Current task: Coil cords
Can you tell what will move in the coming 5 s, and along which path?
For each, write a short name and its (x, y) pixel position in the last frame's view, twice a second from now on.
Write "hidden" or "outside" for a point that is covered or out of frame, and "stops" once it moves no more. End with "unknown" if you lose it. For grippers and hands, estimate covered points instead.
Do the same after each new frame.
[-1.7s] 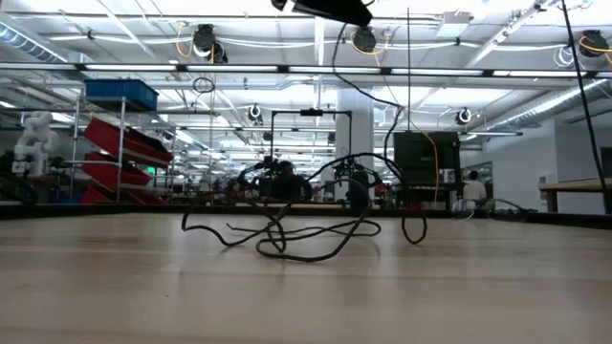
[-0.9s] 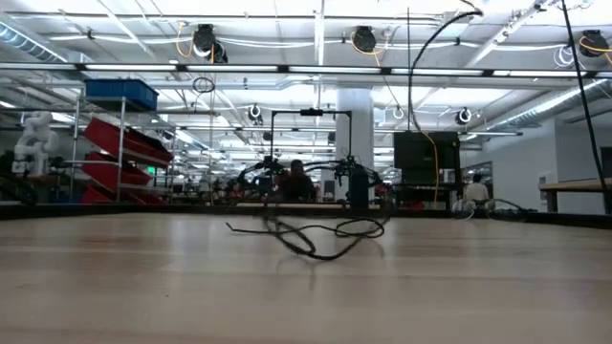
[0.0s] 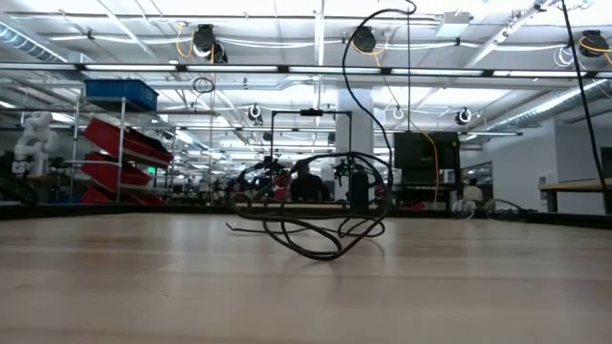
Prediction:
black cord: (330, 189) (334, 190) (336, 190) (336, 190) (336, 190) (335, 191) (307, 196) (290, 190) (289, 186) (285, 171) (307, 175)

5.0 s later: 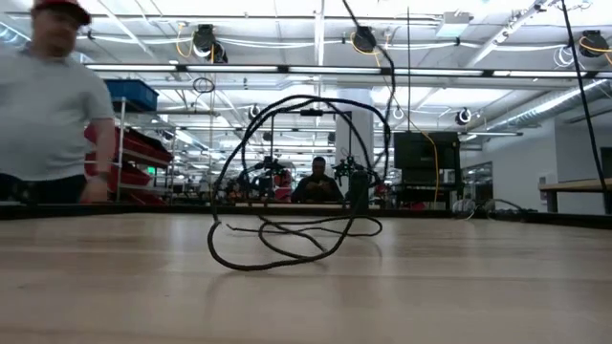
black cord: (307, 175) (332, 180) (358, 185) (377, 202) (367, 196) (392, 231) (401, 213) (405, 202) (400, 203) (393, 204) (376, 208)

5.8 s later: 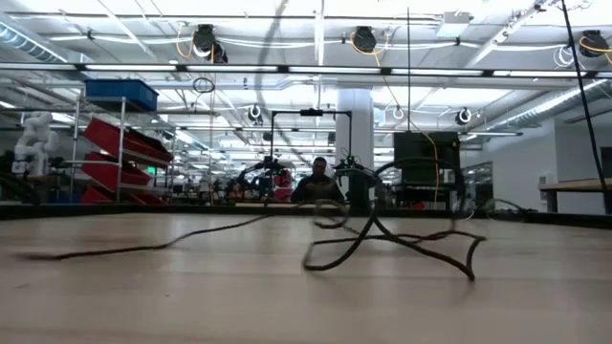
black cord: (349, 215) (319, 213) (323, 205) (326, 203) (327, 206) (331, 210) (337, 214) (342, 215) (342, 215) (332, 213) (322, 208)

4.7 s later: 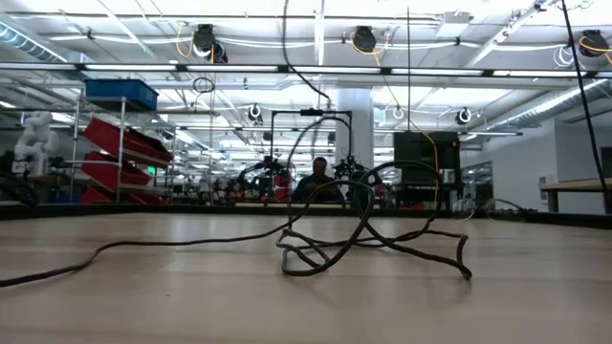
black cord: (327, 212) (319, 204) (325, 200) (335, 204) (344, 209) (340, 214) (338, 211) (333, 212) (339, 216) stops

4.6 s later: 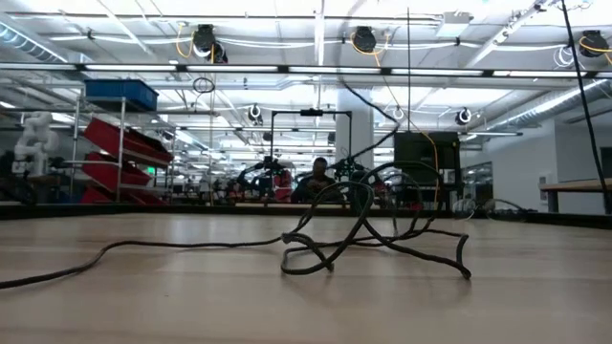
black cord: (343, 215) (343, 214) (343, 214) (342, 214) (336, 213) (329, 211) (331, 209) (339, 210) stops

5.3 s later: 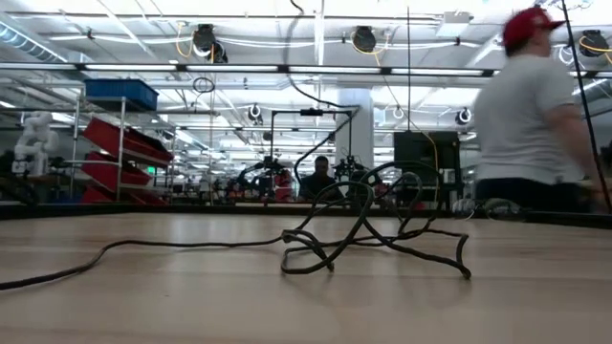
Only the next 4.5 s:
black cord: (335, 212) (330, 211) (329, 210) (328, 204) (328, 196) (331, 196) (341, 204) (346, 210) (339, 210) (332, 214)

